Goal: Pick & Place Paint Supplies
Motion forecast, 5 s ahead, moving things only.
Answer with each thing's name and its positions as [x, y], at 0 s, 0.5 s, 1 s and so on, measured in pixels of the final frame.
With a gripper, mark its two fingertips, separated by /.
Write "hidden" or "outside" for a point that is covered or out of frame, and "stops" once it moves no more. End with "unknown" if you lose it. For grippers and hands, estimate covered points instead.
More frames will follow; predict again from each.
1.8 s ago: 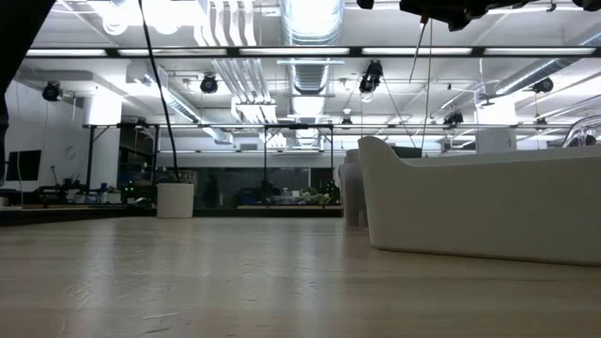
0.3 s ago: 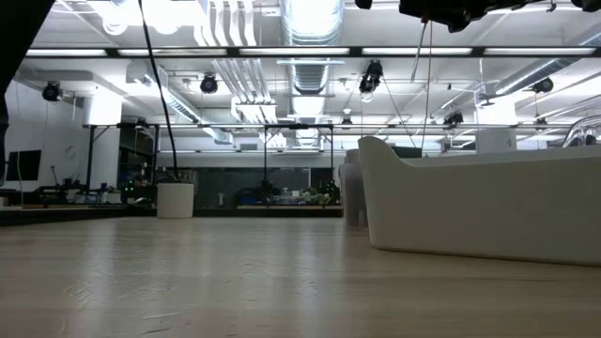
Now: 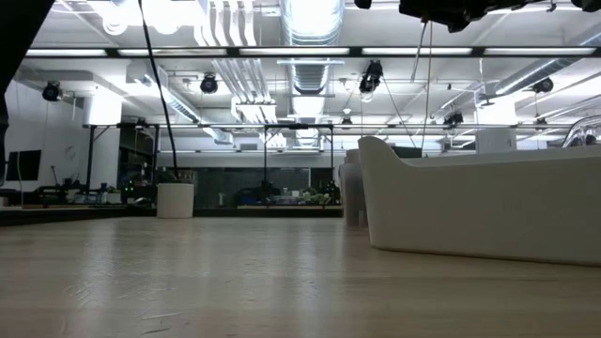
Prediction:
red-handled scissors: [424, 23] [433, 23] [439, 34] [470, 40] [525, 59] [570, 94] [580, 111] hidden hidden hidden hidden
robot's left gripper: outside outside [359, 22]/[376, 8] [340, 28]/[360, 24] [319, 30]/[341, 32] [319, 30]/[341, 32] [319, 30]/[341, 32] [319, 31]/[341, 33] [319, 31]/[341, 33] [319, 31]/[341, 33] [317, 22]/[339, 24]
robot's right gripper: [399, 2]/[398, 8] [400, 6]/[399, 11] [403, 32]/[406, 36] [435, 54]/[440, 59] [495, 77]/[503, 85] [565, 120]/[578, 123] [582, 139]/[598, 141] [583, 146]/[599, 148] [581, 144]/[595, 146] [539, 116]/[548, 122] [496, 104]/[501, 110]

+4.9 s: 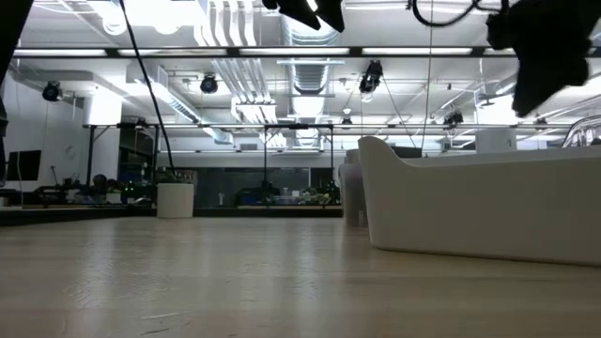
robot's left gripper: [319, 29]/[340, 31] [284, 36]/[301, 38] [252, 30]/[273, 27] [198, 88]/[209, 71] [172, 126]/[184, 110] [161, 153]/[177, 140] [149, 180]/[162, 176] [148, 174]/[163, 171] [160, 140]/[168, 135] [159, 127]/[163, 120] [150, 113]/[154, 98]
robot's right gripper: [521, 113]/[526, 119] outside/[419, 3] outside outside outside [514, 24]/[495, 37] [496, 42]/[482, 55] [474, 68]/[468, 77] [482, 59]/[474, 69] [482, 59]/[474, 69] [483, 64]/[474, 72]

